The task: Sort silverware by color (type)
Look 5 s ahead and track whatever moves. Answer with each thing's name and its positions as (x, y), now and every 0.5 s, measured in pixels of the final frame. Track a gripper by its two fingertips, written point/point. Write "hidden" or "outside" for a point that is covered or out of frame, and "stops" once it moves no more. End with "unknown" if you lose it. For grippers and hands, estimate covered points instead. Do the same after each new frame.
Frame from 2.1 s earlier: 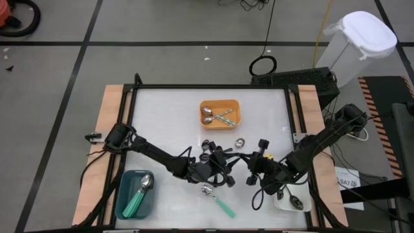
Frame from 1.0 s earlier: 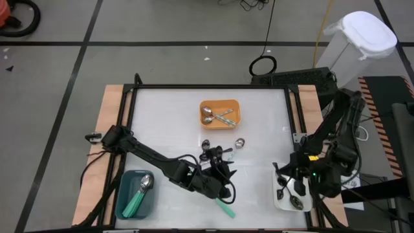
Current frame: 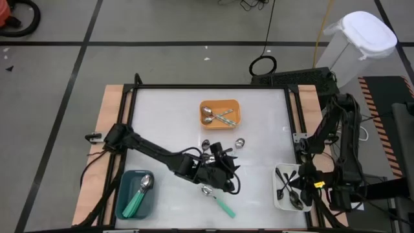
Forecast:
robot's left gripper: (238, 157)/(240, 165) (238, 158)/(240, 166) (238, 159)/(240, 166) (238, 158)/(240, 166) (235, 153)/(238, 160) (228, 153)/(231, 159) (232, 154)/(235, 160) (232, 155)/(235, 161) (230, 151)/(233, 157) stops
robot's right gripper: (288, 183)/(288, 183) (289, 183)/(289, 183) (292, 182)/(293, 179) (294, 179)/(296, 174) (278, 169)/(280, 162) (269, 158)/(271, 153) (262, 159)/(263, 154) stops

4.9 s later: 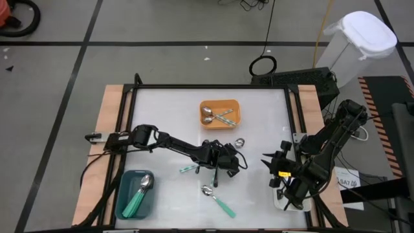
spoon with green-and-white patterned handle: (233, 155) (233, 155) (236, 157) (239, 160) (240, 163) (234, 163) (230, 151) (237, 158) (240, 169) (231, 189) (231, 184)
robot's left gripper: (229, 153)/(232, 158) (230, 154)/(232, 158) (231, 156)/(232, 157) (236, 161)/(237, 162) (234, 162)/(235, 163) (230, 169)/(230, 170) (222, 150)/(222, 151) (234, 157)/(235, 158) (239, 169)/(239, 170) (234, 189)/(234, 191) (239, 186)/(239, 187)
robot's right gripper: (261, 158)/(262, 154) (261, 158)/(262, 153) (261, 158)/(262, 153) (267, 158)/(269, 154) (269, 160)/(270, 155) (266, 158)/(267, 154) (257, 165)/(258, 160) (253, 167)/(254, 162) (248, 173)/(248, 168) (243, 183)/(242, 177) (238, 189)/(236, 178)

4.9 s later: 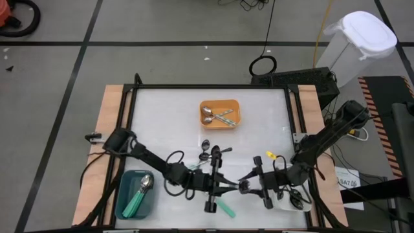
spoon with green-and-white patterned handle: (230, 185) (239, 182) (241, 181) (243, 181) (249, 172) (243, 148) (233, 128) (223, 114) (218, 112) (213, 110) (216, 107)
robot's left gripper: (236, 186)/(236, 188) (243, 183)/(243, 185) (246, 179)/(246, 180) (245, 180)/(245, 182) (245, 169)/(246, 175) (230, 166)/(232, 173) (223, 169)/(224, 176) (217, 161)/(218, 167) (209, 156)/(211, 163) (208, 158)/(209, 164) (206, 158)/(207, 165)
robot's right gripper: (240, 191)/(238, 181) (237, 189)/(235, 179) (233, 187)/(231, 178) (232, 184)/(231, 179) (235, 175)/(234, 172) (234, 151)/(235, 148) (227, 125)/(227, 123) (226, 116)/(226, 114) (224, 113)/(225, 111) (224, 114)/(225, 111) (229, 111)/(230, 109)

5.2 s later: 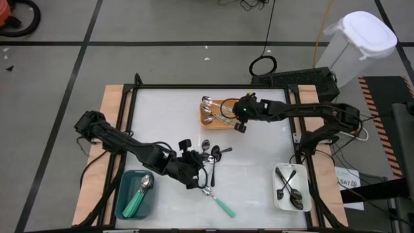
spoon with green-and-white patterned handle: (220, 106) (219, 110) (219, 115) stops
robot's left gripper: (204, 159)/(205, 165) (204, 158)/(206, 164) (204, 158)/(206, 164) (204, 157)/(205, 164) (204, 159)/(205, 166) (208, 156)/(210, 162) (212, 164)/(214, 170) (215, 164)/(218, 169) (213, 160)/(217, 164) stops
robot's right gripper: (234, 112)/(235, 110) (235, 116)/(236, 114) (234, 116)/(235, 113) (232, 124)/(233, 121) (233, 156)/(233, 153) (238, 165)/(238, 162) (241, 173)/(241, 169) (240, 179)/(240, 175) stops

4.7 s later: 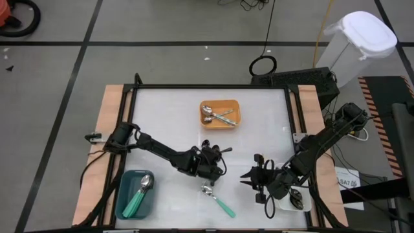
black spoon: (214, 166) (214, 166) (215, 166) (216, 168) (218, 173) (221, 179) (215, 188) (210, 197) (227, 206) (235, 209) (235, 214)
robot's left gripper: (211, 157)/(215, 161) (212, 158)/(216, 162) (213, 159)/(216, 162) (215, 160)/(217, 162) (219, 164)/(219, 164) (223, 172)/(223, 173) (213, 185)/(213, 185) (216, 193)/(216, 193) (237, 203)/(237, 203) (241, 207)/(241, 207) (241, 213)/(241, 213)
robot's right gripper: (240, 181)/(240, 177) (240, 181)/(240, 178) (240, 181)/(240, 177) (240, 181)/(240, 177) (240, 181)/(240, 177) (240, 182)/(240, 178) (239, 186)/(238, 183) (222, 199)/(221, 195) (216, 207)/(212, 199) (220, 212)/(215, 204) (222, 215)/(217, 207)

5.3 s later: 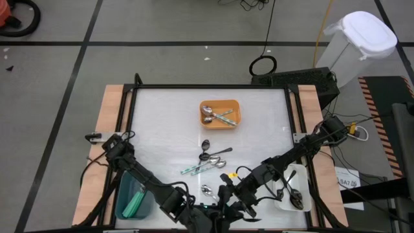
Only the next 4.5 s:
black spoon: (237, 215) (234, 214) (233, 202) (235, 187) (241, 175) (252, 175) (267, 185) (280, 190) (287, 188) (290, 188)
robot's left gripper: (244, 215)/(244, 216) (241, 221)/(241, 221) (236, 203)/(236, 204) (232, 195)/(233, 203) (224, 189)/(225, 198) (223, 189)/(224, 197) (223, 192)/(225, 201) (224, 193)/(225, 202) (224, 192)/(226, 202) (225, 190)/(227, 199)
robot's right gripper: (222, 215)/(217, 207) (221, 212)/(219, 210) (223, 190)/(223, 190) (236, 169)/(236, 169) (245, 159)/(245, 159) (258, 165)/(258, 165) (280, 171)/(280, 171) (294, 178)/(294, 178) (297, 175)/(297, 175) (300, 170)/(300, 169)

